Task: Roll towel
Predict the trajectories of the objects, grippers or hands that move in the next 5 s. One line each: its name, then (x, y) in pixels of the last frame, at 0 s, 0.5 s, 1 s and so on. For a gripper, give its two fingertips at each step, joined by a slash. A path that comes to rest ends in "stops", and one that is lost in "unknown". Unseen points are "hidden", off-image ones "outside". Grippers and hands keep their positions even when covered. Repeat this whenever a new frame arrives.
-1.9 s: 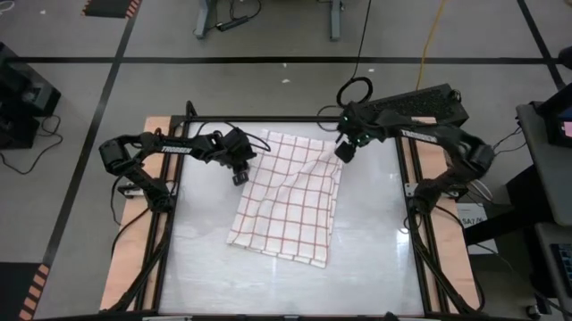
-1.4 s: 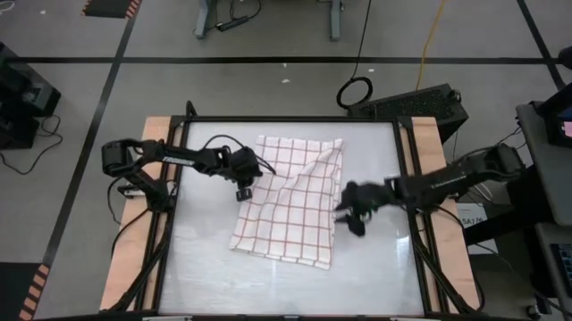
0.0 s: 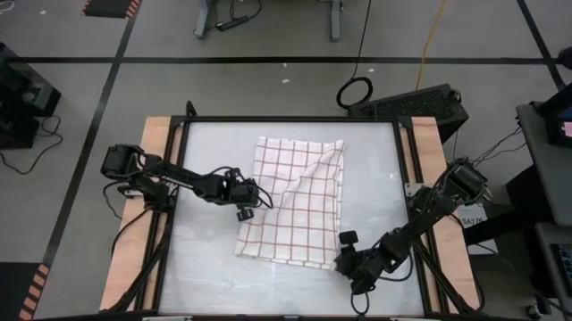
robot's left gripper: (248, 192)/(249, 196) (249, 192)/(250, 196) (252, 193)/(253, 196) (253, 193)/(254, 197) (253, 193)/(254, 197) (253, 194)/(254, 197) (253, 194)/(254, 197) (263, 194)/(263, 198) (267, 191)/(267, 195) (275, 166)/(275, 166) (268, 161)/(268, 161)
robot's right gripper: (337, 269)/(335, 261) (341, 267)/(341, 266) (342, 268)/(341, 264) (342, 271)/(341, 262) (341, 271)/(340, 265) (341, 272)/(339, 266) (341, 271)/(341, 270) (341, 272)/(341, 271) (341, 277)/(340, 276) stops

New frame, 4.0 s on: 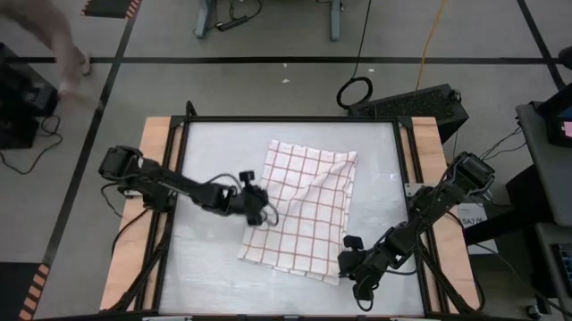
robot's left gripper: (267, 191)/(267, 195) (275, 166)/(275, 166) (268, 161)/(268, 161) (266, 159)/(266, 160) (264, 159)/(264, 160) (253, 205)/(253, 205) (243, 240)/(243, 241) (242, 248)/(242, 248) (248, 259)/(248, 259) (265, 197)/(266, 198) (254, 180)/(254, 181)
robot's right gripper: (341, 277)/(340, 276) (342, 277)/(342, 277) (340, 278)/(340, 277) (336, 284)/(336, 283) (341, 292)/(340, 279) (340, 275)/(340, 263) (317, 249)/(317, 248) (321, 236)/(321, 236) (327, 238)/(327, 238) (321, 194)/(321, 194) (320, 196)/(320, 196)

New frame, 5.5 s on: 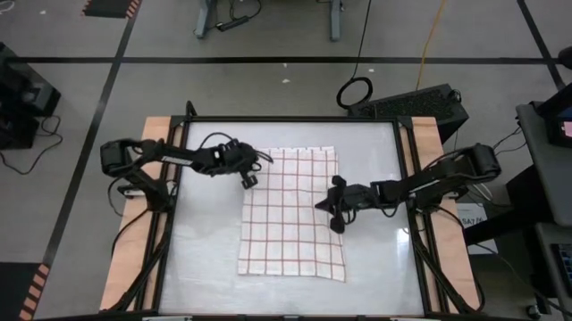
robot's left gripper: (254, 162)/(254, 163) (276, 159)/(276, 159) (269, 161)/(269, 161) (267, 166)/(267, 166) (264, 217)/(264, 217) (260, 238)/(259, 246) (287, 242)/(286, 250) (305, 245)/(304, 252) (319, 262)/(317, 269) (326, 266)/(324, 280) (325, 261)/(324, 275)
robot's right gripper: (315, 206)/(315, 205) (307, 215)/(307, 215) (300, 226)/(300, 226) (298, 227)/(298, 227) (330, 256)/(329, 252) (341, 281)/(335, 267) (338, 288)/(334, 275) (336, 276)/(336, 274) (335, 273)/(335, 272) (332, 269)/(332, 269) (329, 265)/(329, 265)

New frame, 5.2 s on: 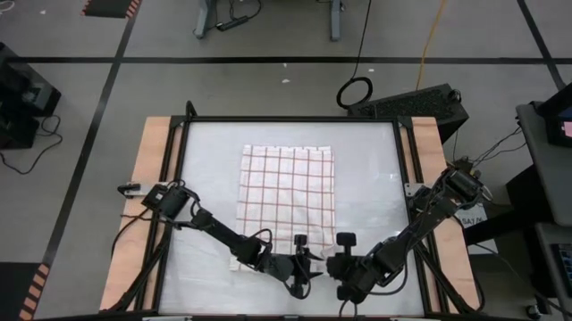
robot's left gripper: (324, 261)/(323, 274) (322, 263)/(322, 268) (322, 265)/(322, 265) (322, 261)/(322, 261) (322, 261)/(322, 262) (323, 262)/(323, 263) (324, 259)/(324, 259) (322, 261)/(322, 261) stops
robot's right gripper: (328, 264)/(328, 264) (326, 264)/(326, 264) (332, 273)/(331, 267) (334, 283)/(335, 273) (332, 275)/(332, 269) (331, 269)/(331, 269) (329, 268)/(329, 267) (327, 263)/(327, 263) (327, 261)/(327, 259) stops

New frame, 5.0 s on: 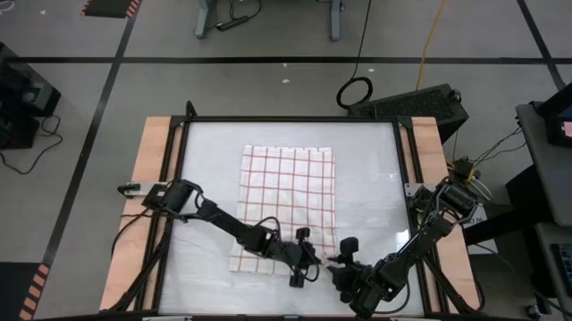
robot's left gripper: (321, 263)/(321, 263) (321, 264)/(321, 264) (322, 262)/(322, 263) (321, 264)/(321, 264) (324, 258)/(323, 267) (322, 259)/(321, 274) (324, 254)/(324, 268) (323, 261)/(323, 262) (324, 271)/(324, 272) stops
robot's right gripper: (328, 265)/(328, 258) (326, 264)/(326, 258) (326, 264)/(326, 259) (326, 266)/(326, 261) (327, 264)/(327, 264) (328, 261)/(328, 261) (325, 256)/(325, 256) (324, 255)/(324, 255) (330, 268)/(330, 258) (327, 274)/(325, 266) (324, 273)/(323, 271)

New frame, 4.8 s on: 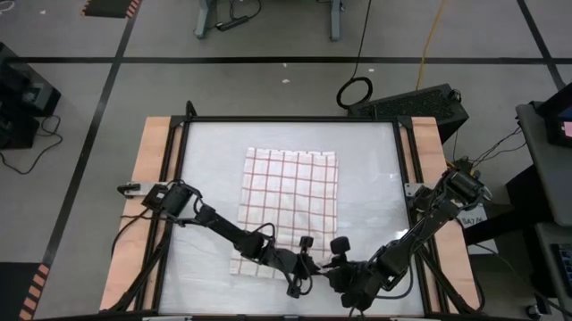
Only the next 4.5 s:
white towel with red checks: (288, 214) (289, 214) (290, 214) (290, 214) (290, 214) (290, 214) (292, 213) (292, 203) (293, 186) (298, 188)
robot's left gripper: (324, 274)/(324, 274) (324, 273)/(324, 274) (298, 262)/(296, 276) (240, 279)/(235, 293) (240, 267)/(237, 276) (241, 272)/(236, 280) (248, 271)/(247, 272) (248, 245)/(248, 245) (238, 183)/(238, 183) (246, 187)/(246, 187)
robot's right gripper: (324, 273)/(323, 267) (323, 270)/(323, 270) (331, 262)/(331, 262) (333, 258)/(333, 258) (333, 258)/(333, 258) (333, 258)/(333, 258) (333, 258)/(333, 258) (336, 233)/(336, 233) (349, 182)/(349, 182) (348, 183)/(348, 183)

